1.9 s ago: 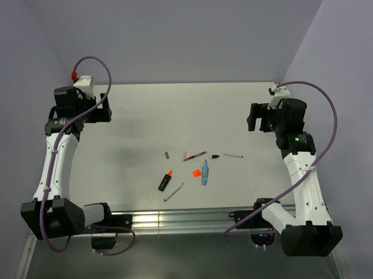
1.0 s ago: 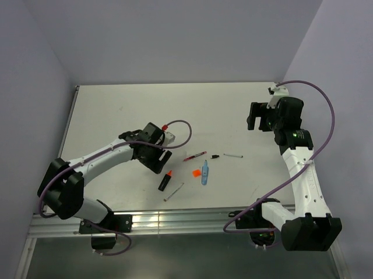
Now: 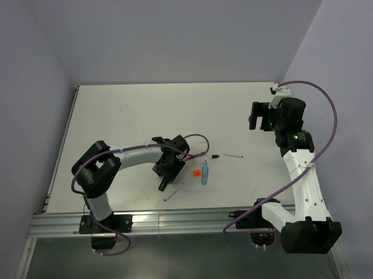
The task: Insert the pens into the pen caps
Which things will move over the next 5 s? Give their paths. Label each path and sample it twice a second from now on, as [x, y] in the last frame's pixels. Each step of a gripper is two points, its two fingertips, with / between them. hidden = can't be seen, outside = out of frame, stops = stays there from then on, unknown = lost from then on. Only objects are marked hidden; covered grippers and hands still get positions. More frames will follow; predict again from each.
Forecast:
black highlighter with orange tip: [166, 181] [168, 165] [181, 110] [195, 103] [205, 98] [206, 99] [230, 110] [242, 120] [251, 125] [257, 123] [259, 119]
robot's left gripper: [161, 176]/[170, 182] [169, 170]/[173, 172] [181, 104]/[185, 104] [195, 92]/[200, 91] [203, 98]/[207, 97] [201, 101]/[214, 97] [171, 91]/[187, 92] [192, 158]/[200, 165] [194, 165]/[200, 175] stops
robot's right gripper: [250, 118]/[271, 118] [247, 114]/[267, 113] [236, 104]/[254, 101] [204, 111]/[218, 105] [198, 109]/[205, 106] [201, 108]/[203, 107] [223, 120]/[225, 119] [244, 135]/[247, 134] [246, 137]/[249, 137] [253, 134]/[255, 134] [254, 131]/[257, 131]

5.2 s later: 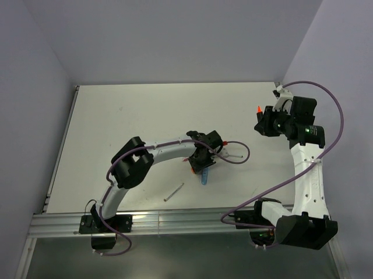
black highlighter with orange tip: [260, 117] [253, 106] [229, 94] [220, 92] [215, 92] [217, 94] [215, 94] [215, 93] [214, 92] [213, 92] [205, 95]
orange highlighter cap: [195, 170] [191, 136] [177, 55] [194, 61] [210, 75] [212, 79] [211, 80] [212, 82] [212, 80] [209, 79] [201, 84]
robot's left gripper: [194, 168]/[196, 172] [200, 138]/[204, 142] [176, 53]/[181, 53] [203, 69]/[207, 68] [208, 73]/[213, 72] [209, 76]/[214, 76] [208, 74]/[213, 73] [208, 77]/[214, 77] [211, 83]/[216, 82] [203, 86]/[217, 82] [175, 66]/[189, 66]
robot's right gripper: [256, 127]/[258, 127] [259, 111]/[262, 111] [224, 103]/[226, 101] [210, 101]/[212, 100] [209, 101]/[212, 100] [211, 102]/[213, 101] [209, 102]/[212, 101] [209, 102]/[212, 101] [210, 104]/[212, 103] [208, 97]/[211, 95] [199, 103]/[201, 101]

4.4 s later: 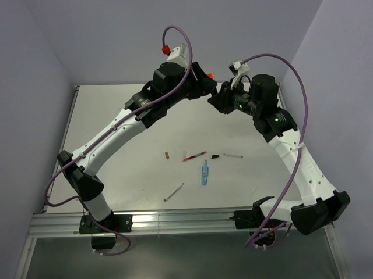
black highlighter with orange tip: [214, 91] [206, 95] [198, 98] [195, 100] [195, 101] [194, 100] [191, 95] [192, 104] [194, 109] [194, 109] [193, 106]
orange highlighter cap: [210, 78] [202, 83] [194, 88] [191, 90] [190, 91] [188, 90] [185, 85] [187, 93] [191, 99] [192, 99] [190, 96]
robot's left gripper: [206, 85]/[216, 82] [184, 73]/[200, 71] [172, 71]/[179, 77] [188, 81]/[192, 86] [193, 82]/[195, 86] [193, 86]/[193, 86] [189, 78]/[189, 78] [193, 90]/[194, 91] [199, 96]/[199, 97] [196, 91]/[197, 92] [196, 91]/[197, 92]
robot's right gripper: [209, 99]/[211, 98] [202, 100]/[204, 98] [192, 111]/[192, 109] [191, 113]/[191, 111] [190, 114]/[190, 112] [190, 114]/[189, 113] [186, 106]/[186, 105] [188, 117]/[188, 116] [190, 123]/[190, 122] [188, 118]/[188, 117] [189, 118]/[188, 117]

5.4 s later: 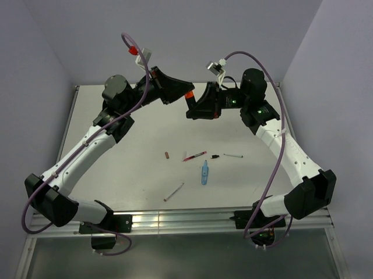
black highlighter with orange tip: [191, 102] [195, 90] [195, 89] [194, 91] [191, 93] [165, 102] [146, 122] [139, 130] [141, 131] stops
orange highlighter cap: [188, 92] [193, 78] [195, 77] [193, 80] [190, 83] [164, 90] [149, 109] hidden hidden hidden hidden
robot's left gripper: [193, 86]/[194, 86] [194, 88]/[197, 90] [188, 84]/[197, 86] [191, 87]/[199, 88] [193, 90]/[198, 90] [162, 97]/[167, 96] [141, 122]/[146, 121] [138, 126]/[143, 126] [139, 131]/[144, 130] [138, 130]/[148, 129] [146, 102]/[159, 106]
robot's right gripper: [186, 113]/[186, 112] [187, 101]/[187, 100] [187, 98]/[188, 97] [187, 101]/[189, 100] [188, 103]/[190, 102] [187, 110]/[201, 103] [219, 119]/[235, 114] [225, 124]/[242, 120] [225, 126]/[242, 122] [225, 125]/[242, 121] [232, 119]/[250, 114]

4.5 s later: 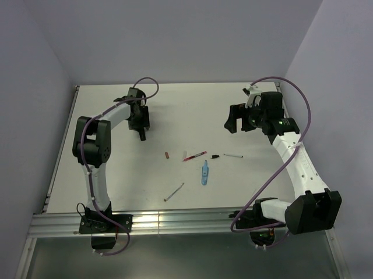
light blue highlighter: [205, 173] [205, 173] [205, 173] [205, 173] [206, 172] [206, 171] [208, 160] [211, 146] [211, 147] hidden hidden
robot's left gripper: [138, 130]/[148, 129] [144, 103]/[157, 106] [190, 149]/[201, 156] [195, 164]/[205, 171] [200, 169]/[209, 176] [204, 171]/[208, 174] [205, 166]/[209, 168] [212, 144]/[216, 145] [209, 147]/[213, 147] [207, 150]/[211, 150] [207, 149]/[211, 150]
robot's right gripper: [225, 125]/[242, 121] [232, 119]/[249, 114] [246, 119]/[264, 118] [246, 119]/[263, 119] [245, 119]/[263, 119] [245, 119]/[263, 119] [245, 119]/[262, 117] [244, 129]/[255, 114] [216, 169]/[210, 156] [207, 161]/[201, 151] [206, 161]/[201, 153]

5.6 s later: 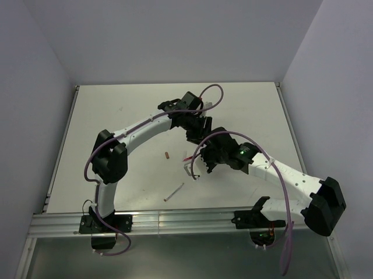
light blue highlighter: hidden hidden [212, 107] [209, 103] [209, 102] [208, 101] [209, 101] [208, 102] [208, 103] [208, 102] [208, 97]
robot's left gripper: [203, 146]/[212, 146] [164, 75]/[179, 72] [162, 92]/[168, 99] [188, 103]/[186, 119] [198, 105]/[194, 120] [206, 110]/[203, 121] [205, 113]/[204, 118] [205, 113]/[205, 115] stops
robot's right gripper: [202, 153]/[201, 151] [206, 113]/[207, 110] [208, 98]/[209, 96] [208, 92]/[209, 90] [208, 90]/[208, 87] [208, 89]/[208, 87] [208, 89]/[208, 87] [207, 91]/[207, 88] [205, 95]/[205, 93] [205, 98]/[205, 96] [201, 97]/[202, 94]

